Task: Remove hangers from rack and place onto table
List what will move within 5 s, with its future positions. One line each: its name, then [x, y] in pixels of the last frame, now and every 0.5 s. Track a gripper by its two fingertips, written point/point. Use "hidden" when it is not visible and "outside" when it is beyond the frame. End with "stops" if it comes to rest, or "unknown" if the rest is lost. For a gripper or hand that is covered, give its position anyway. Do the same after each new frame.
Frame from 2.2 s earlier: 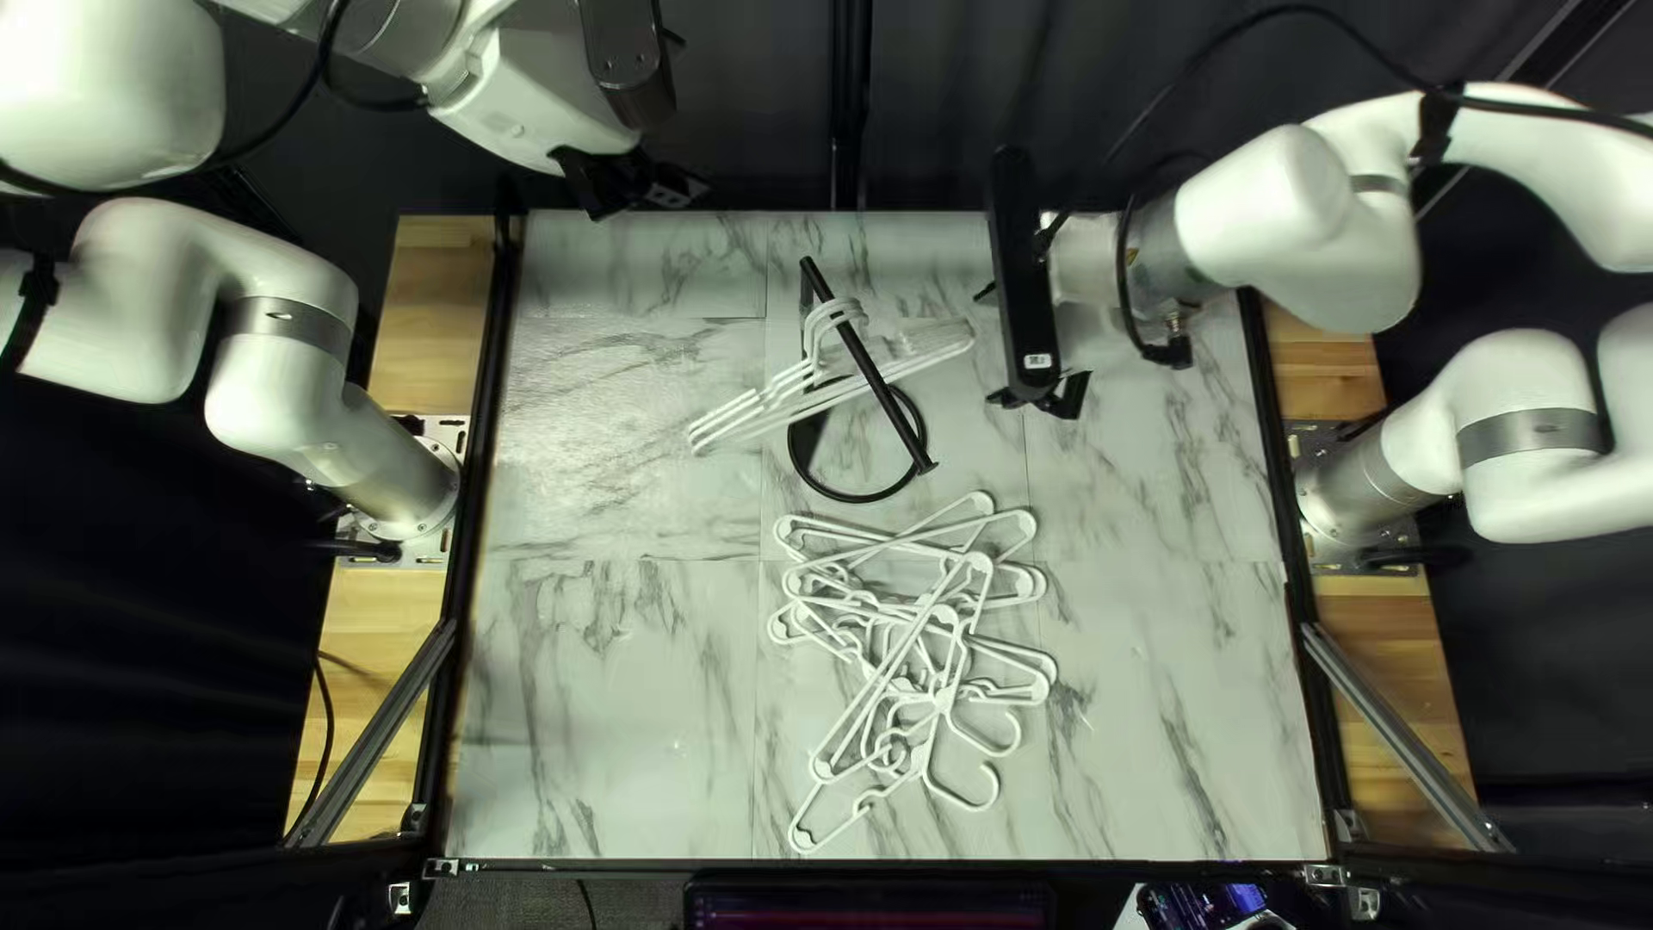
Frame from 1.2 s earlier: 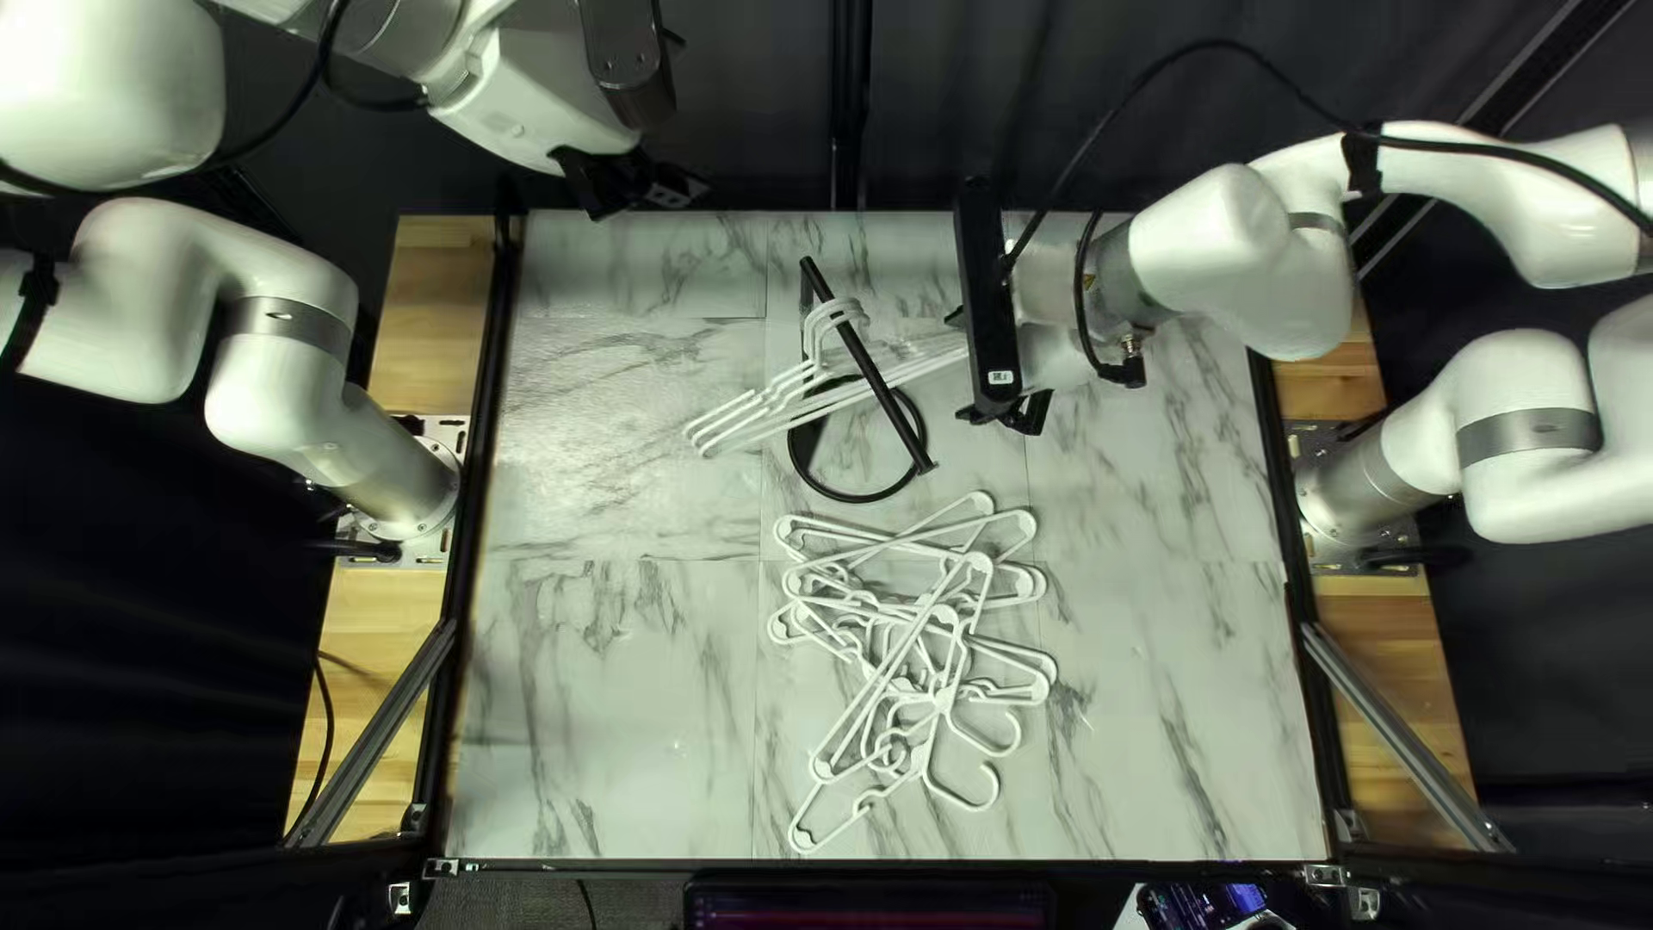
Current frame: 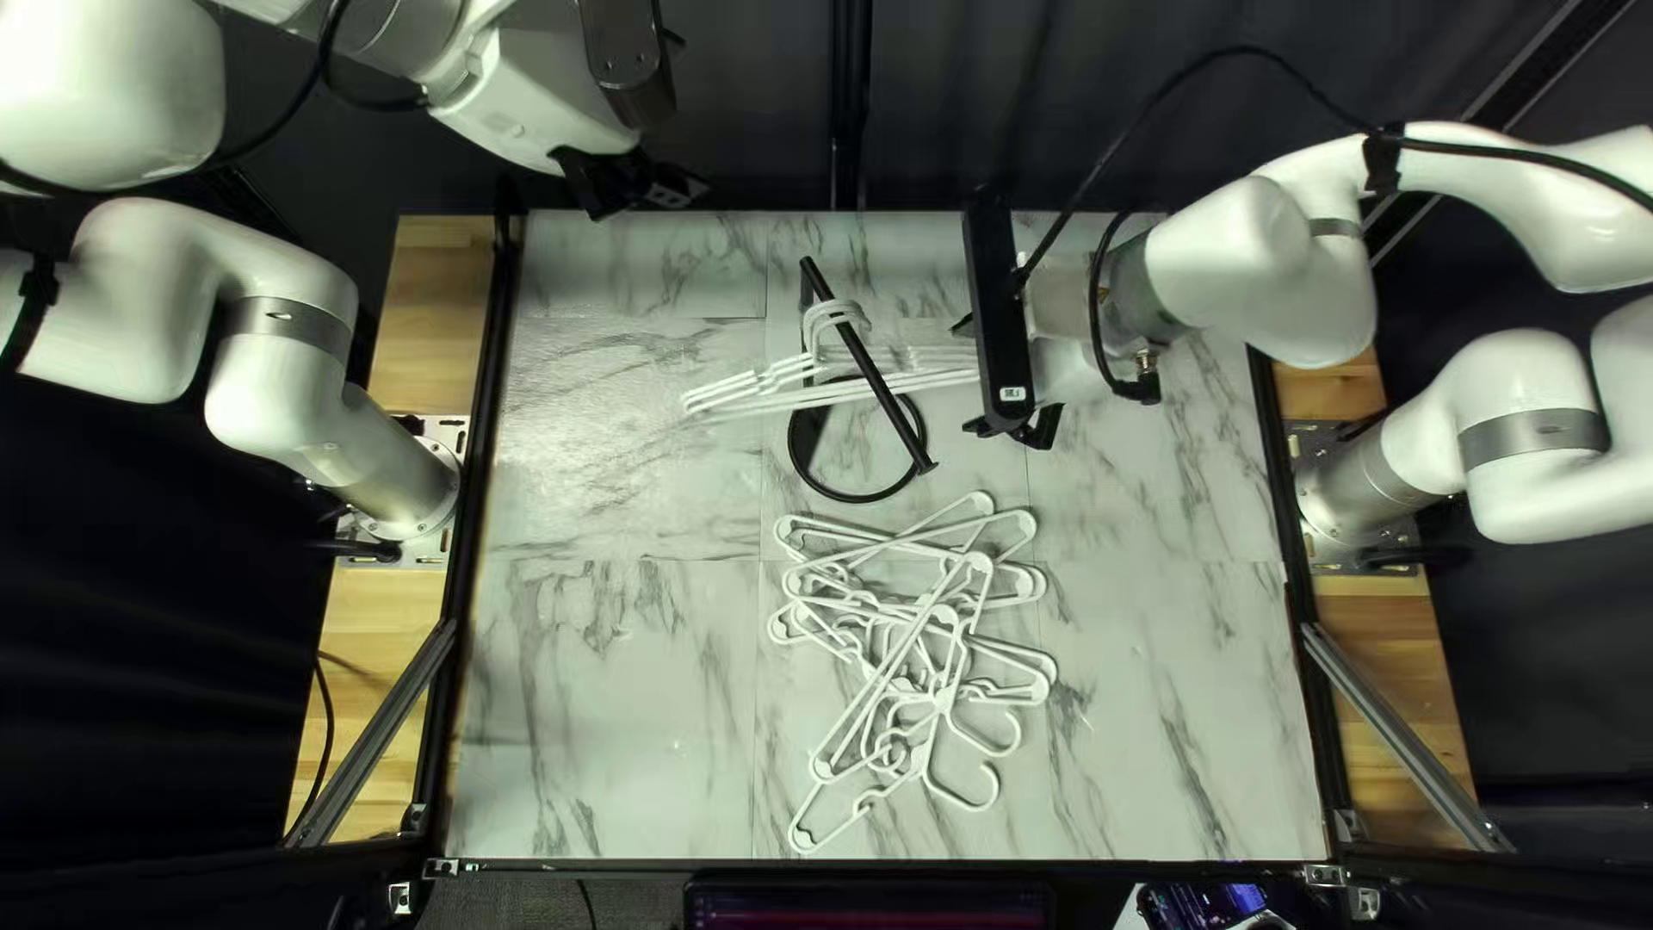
white plastic hanger: [834, 380] [835, 381] [836, 382] [837, 382] [837, 380] [839, 382] [839, 384] [838, 388] [835, 401] [843, 448] [899, 571]
robot's right gripper: [977, 428]/[967, 334] [983, 442]/[972, 345] [985, 449]/[974, 355] [986, 451]/[974, 357] [983, 461]/[971, 366] [989, 467]/[977, 373] [991, 470]/[978, 377] [980, 444]/[976, 412] [973, 418]/[973, 418] [990, 425]/[990, 425] [1041, 530]/[1041, 530]

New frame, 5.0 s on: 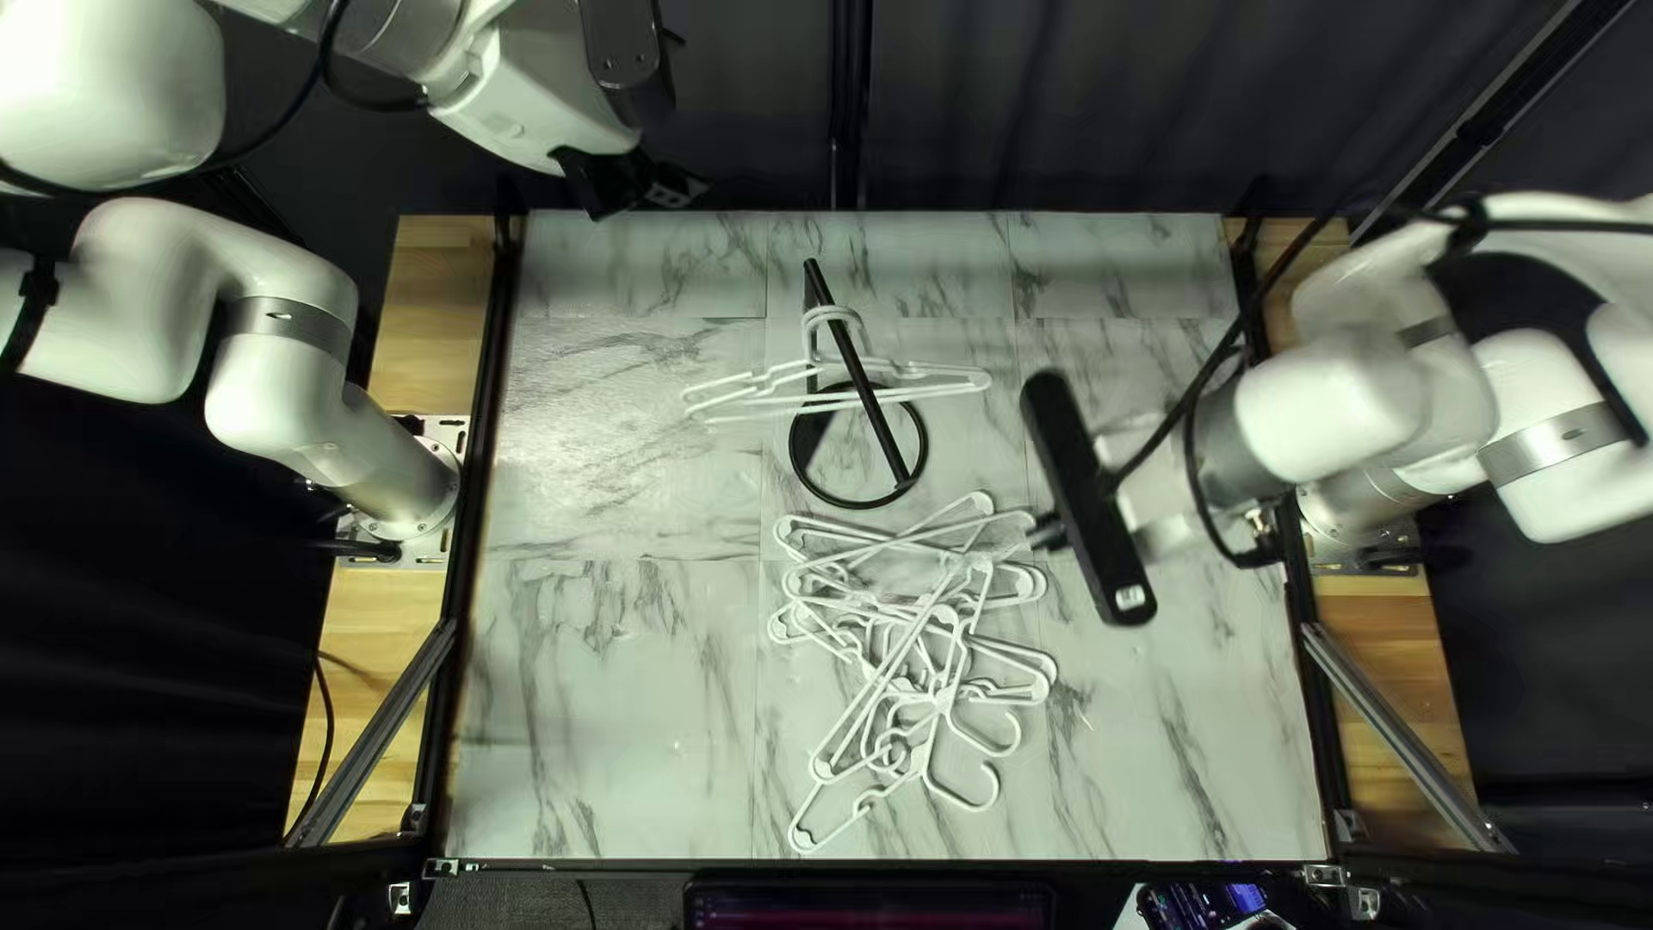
white plastic hanger: [899, 571] [909, 615] [913, 647] [901, 643] [900, 641] [893, 637] [889, 639] [876, 601] [881, 581] [887, 624] [886, 639]
robot's right gripper: [1041, 530]/[1041, 530] [1052, 572]/[1052, 572] [1059, 603]/[1059, 603] [1047, 595]/[1047, 595] [1047, 595]/[1047, 595] [1037, 609]/[1037, 609] [1033, 610]/[1033, 610] [1009, 590]/[1009, 590] [1014, 578]/[1014, 578] [1015, 602]/[1015, 602] [1010, 610]/[1010, 590]

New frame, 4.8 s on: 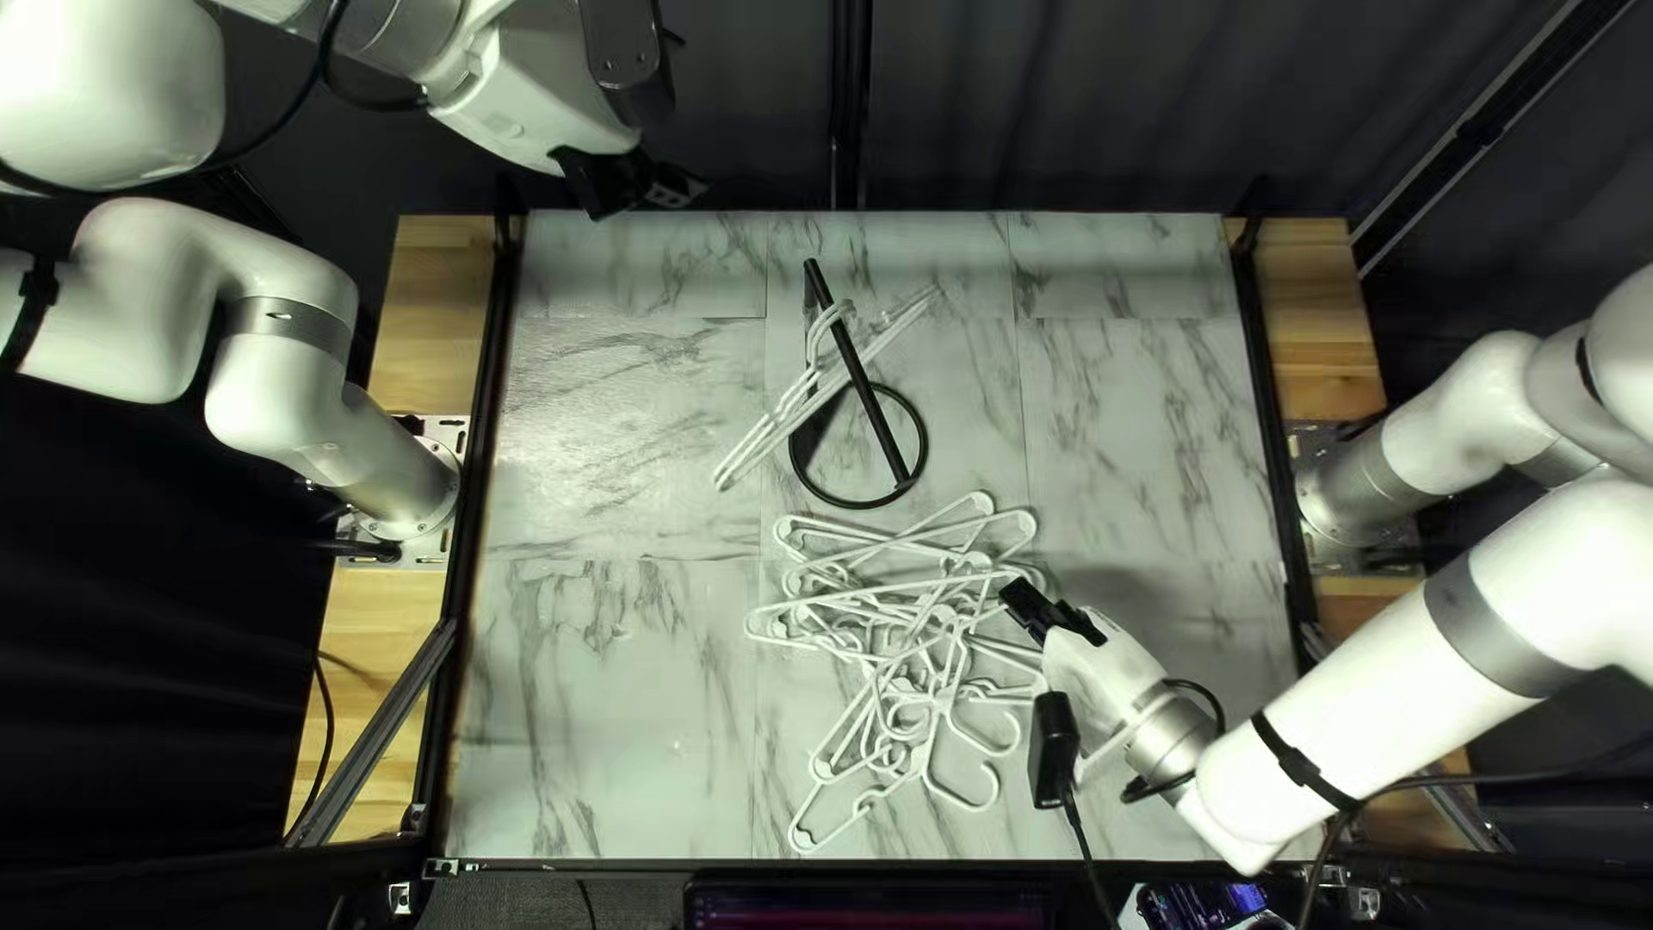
white plastic hanger: [888, 628] [883, 654] [880, 666] stops
robot's right gripper: [1013, 595]/[1013, 595] [1017, 631]/[1012, 583] [1049, 637]/[1039, 565] [1084, 572]/[1088, 474] [1099, 553]/[1103, 452] [1236, 414]/[1187, 307] [1273, 396]/[1220, 285] [1240, 359]/[1215, 230] [1216, 351]/[1185, 220] [1150, 307]/[1143, 165] [1151, 309]/[1144, 168]

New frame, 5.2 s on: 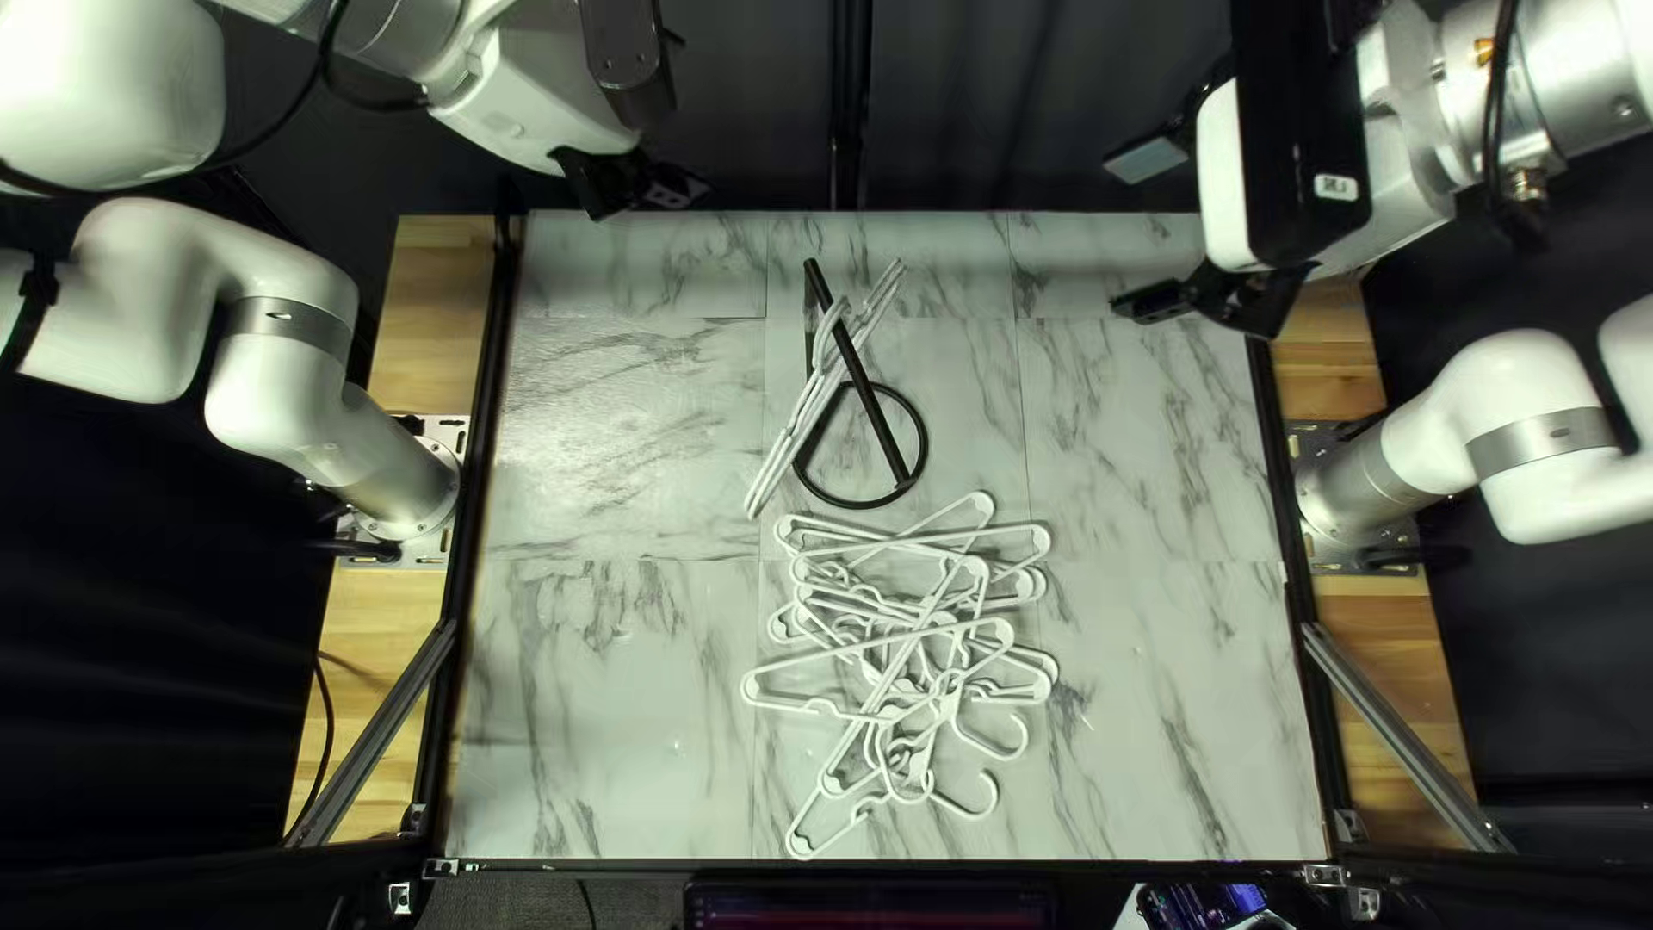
robot's left gripper: [660, 60]/[682, 190] [660, 60]/[682, 190] [666, 61]/[689, 190] [685, 256]/[735, 374] [637, 506]/[689, 616] [718, 512]/[766, 608] [744, 489]/[791, 580] [744, 483]/[790, 573] stops

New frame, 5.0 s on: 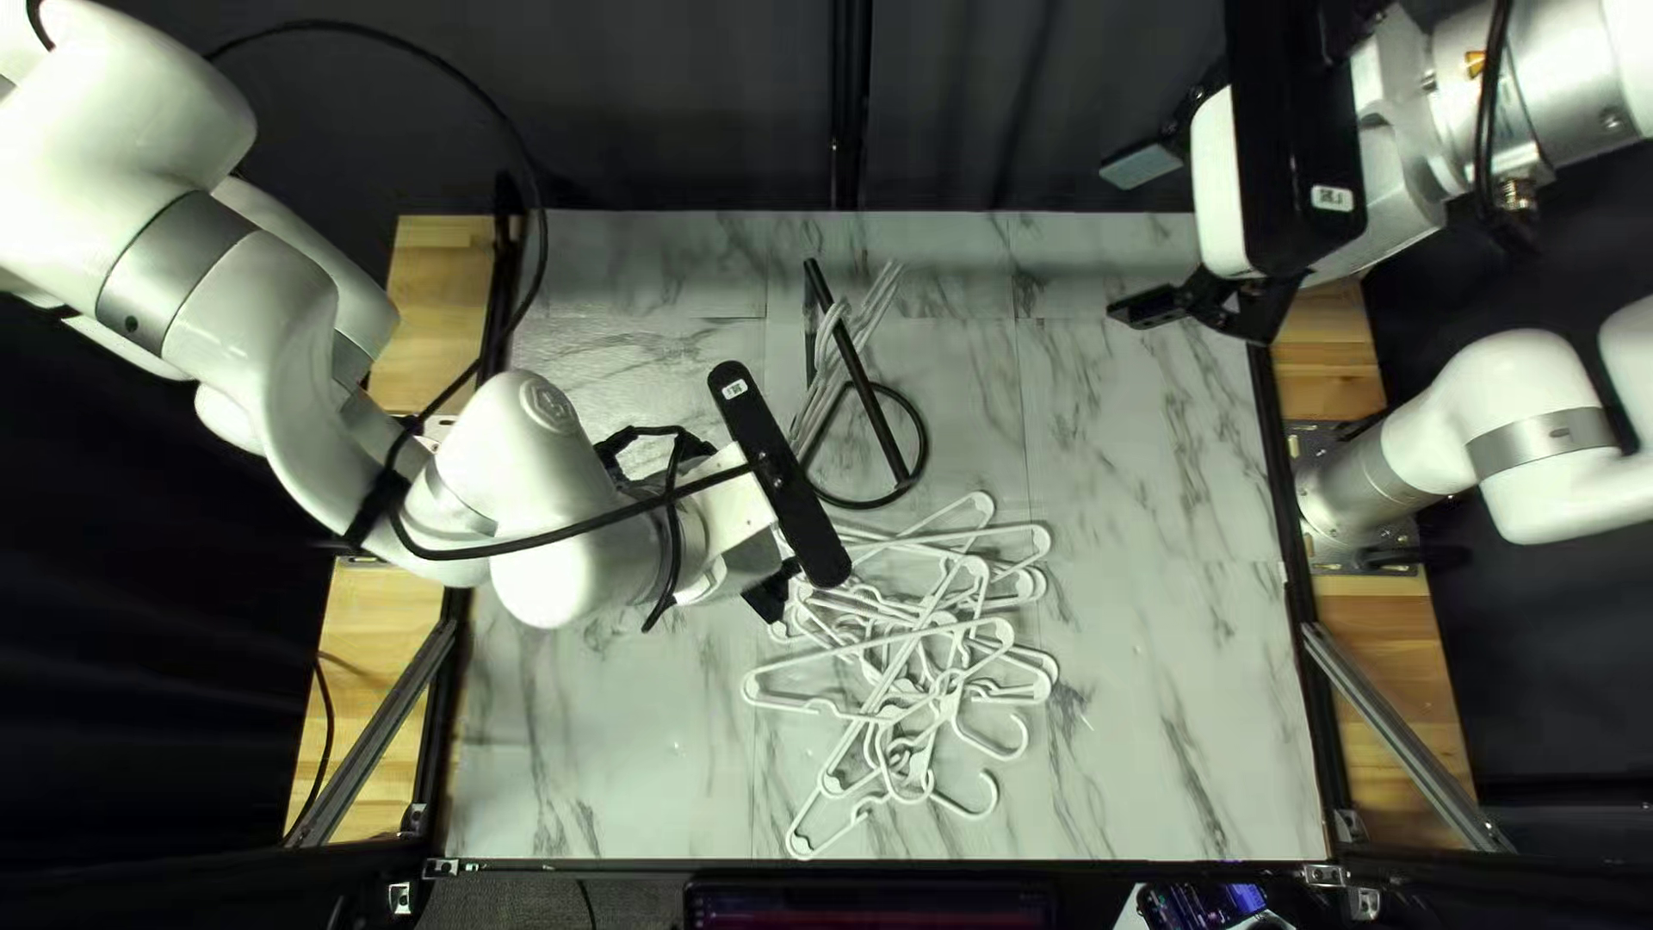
robot's left gripper: [742, 475]/[790, 563] [741, 480]/[798, 564] [752, 490]/[815, 570] [755, 492]/[819, 570] [764, 493]/[828, 570] [762, 491]/[827, 566] [760, 488]/[826, 560] [760, 487]/[826, 559] [749, 486]/[817, 561] [740, 501]/[813, 575] [761, 506]/[831, 581]

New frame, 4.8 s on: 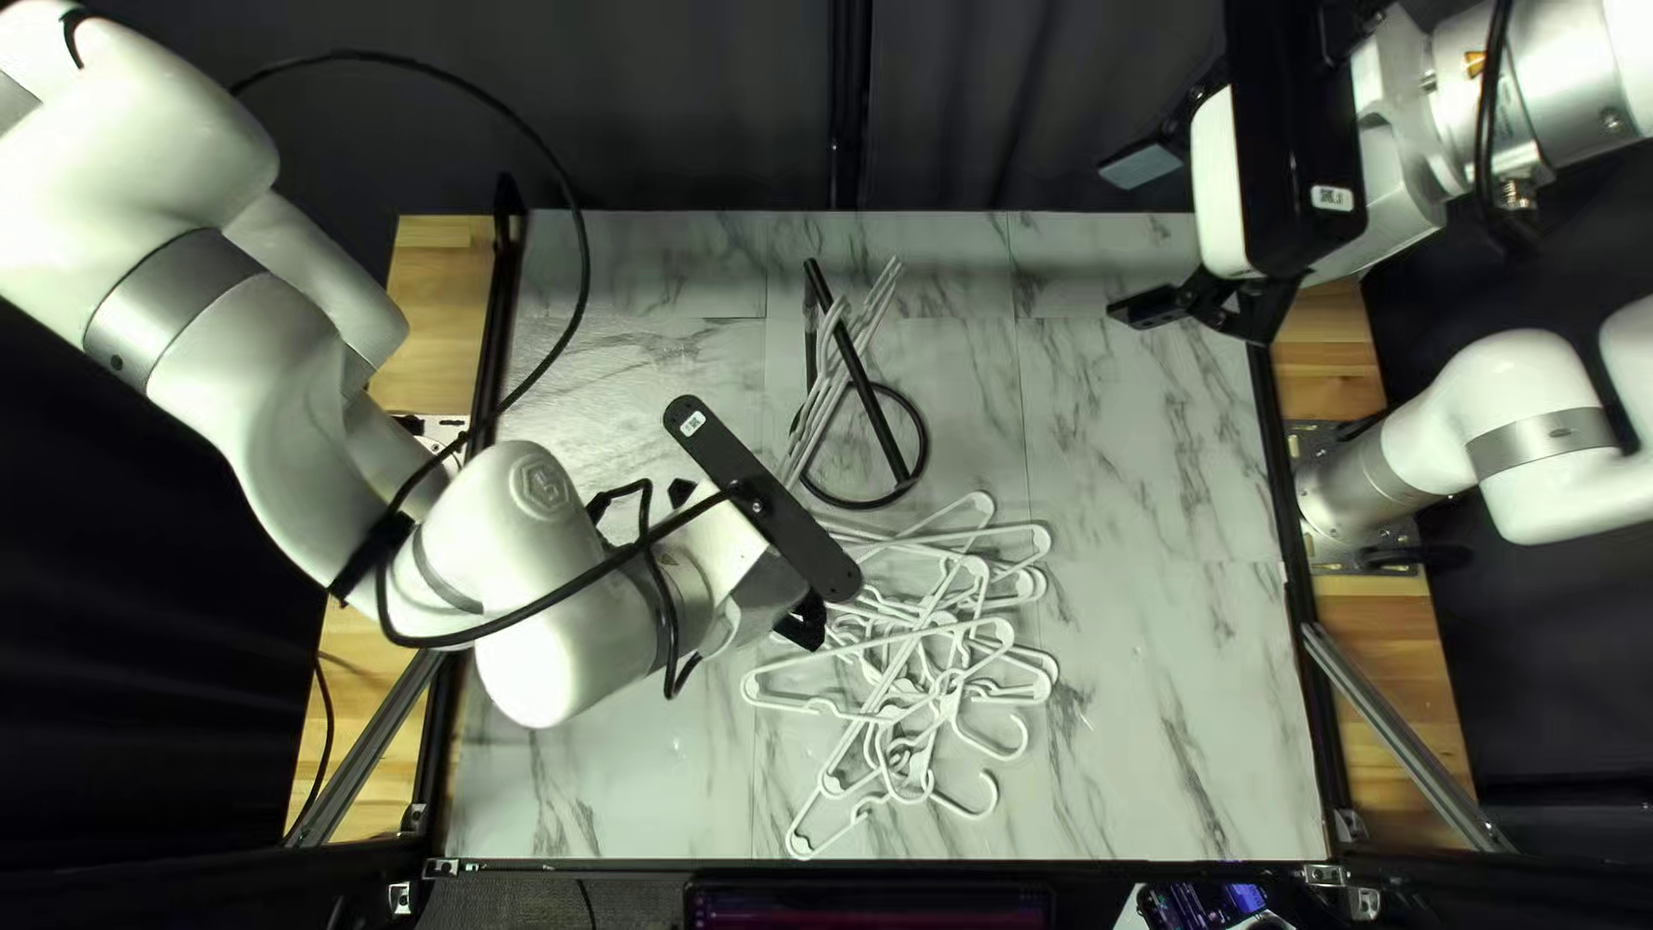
white plastic hanger: [834, 390] [836, 392] [837, 393] [838, 394] [839, 395] [839, 395] [855, 400] [875, 406] [894, 412] [881, 483] [871, 575]
robot's left gripper: [751, 505]/[822, 580] [762, 502]/[833, 575] [762, 498]/[833, 567] [759, 494]/[830, 562] [758, 490]/[829, 558] [754, 483]/[824, 551] [750, 477]/[820, 544] [786, 503]/[786, 503] [784, 505]/[784, 505] [772, 562]/[772, 562] [733, 637]/[733, 637]

